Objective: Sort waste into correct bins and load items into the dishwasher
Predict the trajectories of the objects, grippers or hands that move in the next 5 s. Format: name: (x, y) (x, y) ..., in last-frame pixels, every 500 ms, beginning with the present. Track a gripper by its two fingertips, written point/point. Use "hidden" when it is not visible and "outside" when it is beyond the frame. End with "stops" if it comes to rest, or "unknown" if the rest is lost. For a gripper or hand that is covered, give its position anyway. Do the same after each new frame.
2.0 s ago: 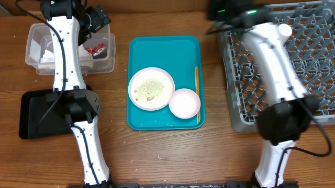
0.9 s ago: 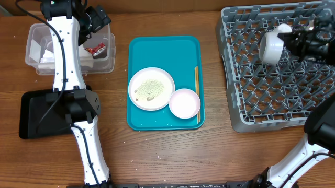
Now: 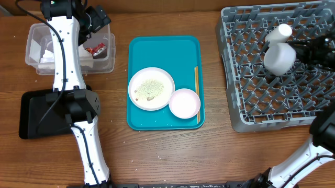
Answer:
white bowl: (280, 58) (281, 74) stops
pink bowl: (184, 103) (184, 103) (184, 103) (184, 103) (184, 103) (184, 103) (185, 104) (188, 104) (204, 76) (273, 30) (312, 23)
robot's right gripper: (293, 45)/(293, 47) (311, 52)/(312, 61) (266, 48)/(270, 53) (197, 63)/(215, 67) (160, 110)/(179, 101) (173, 121)/(183, 116) (174, 120)/(180, 117) (178, 119)/(179, 118) (178, 72)/(178, 72) (275, 19)/(275, 20) (327, 16)/(327, 16)

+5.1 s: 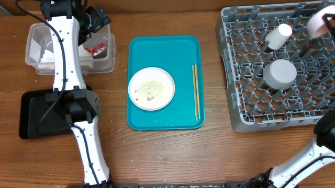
pink bowl: (320, 22) (308, 32) (308, 40) (309, 50) (308, 55) (306, 56) (303, 60) stops
robot's right gripper: (323, 16)/(323, 16) (309, 29)/(309, 29) (313, 36)/(313, 38) outside (315, 29)/(317, 31) (316, 52)/(316, 52) (318, 45)/(320, 47) (226, 38)/(236, 40) (190, 76)/(196, 75) (189, 84)/(194, 84) (190, 82)/(195, 81)

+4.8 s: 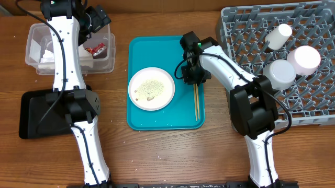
wooden chopstick: (195, 93) (195, 93) (195, 93) (196, 94) (197, 95) (195, 95) (205, 83) (230, 53) (244, 35) hidden hidden
robot's right gripper: (190, 83)/(195, 82) (189, 80)/(194, 80) (189, 80)/(194, 79) (189, 82)/(195, 81) (191, 82)/(198, 81) (190, 83)/(197, 82) (192, 83)/(192, 83) (202, 44)/(202, 44) (249, 24)/(249, 24) (236, 34)/(245, 34) (218, 44)/(227, 44)

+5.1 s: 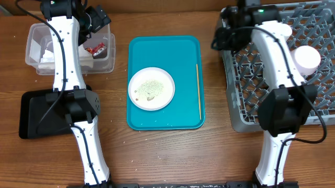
wooden chopstick: (199, 92) (199, 92) (199, 92) (202, 87) (215, 60) (228, 34) (232, 35) (234, 42) (235, 48) stops
robot's right gripper: (211, 47)/(220, 48) (191, 71)/(201, 71) (191, 84)/(200, 84) (190, 85)/(200, 85) (197, 88)/(197, 88) (216, 34)/(216, 34) (249, 29)/(249, 29) (243, 31)/(249, 31) (210, 30)/(227, 32) (282, 6)/(306, 20) outside

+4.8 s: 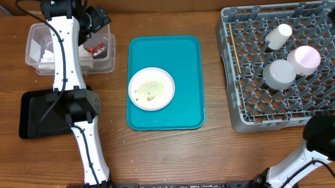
pale pink plate: (151, 89) (151, 89) (151, 89) (151, 89) (151, 89) (151, 89) (151, 89) (151, 90) (148, 85) (142, 77) (119, 65)
rice leftovers: (150, 90) (150, 90) (150, 90) (150, 90) (150, 90) (150, 90) (150, 90) (149, 91) (146, 86) (140, 79) (117, 66)
robot's left gripper: (88, 39)/(107, 23) (121, 45)/(140, 29) (179, 75)/(200, 79) (162, 84)/(183, 87) (168, 88)/(182, 90) (170, 92)/(179, 93) (173, 94)/(175, 94) (173, 94)/(173, 94) (172, 89)/(172, 89) (169, 80)/(169, 81) (145, 65)/(145, 65)

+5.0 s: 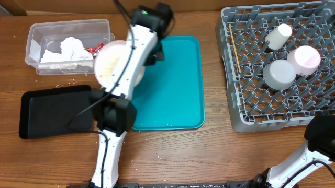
pale pink plate: (119, 65) (89, 64) (70, 73) (64, 80) (58, 87) (52, 94) (55, 96) (57, 95) (61, 94) (64, 93) (65, 93)
rice leftovers: (117, 66) (87, 66) hidden hidden hidden (58, 102) (61, 106) (62, 108) (65, 110) (66, 116) (67, 118)
robot's left gripper: (145, 65)/(145, 65) (113, 58)/(113, 58) (93, 60)/(93, 60) (88, 61)/(88, 61) (80, 67)/(80, 67) (68, 73)/(68, 73) (67, 76)/(67, 76) (67, 72)/(67, 72) (65, 74)/(65, 74) (65, 73)/(65, 73) (60, 76)/(60, 76)

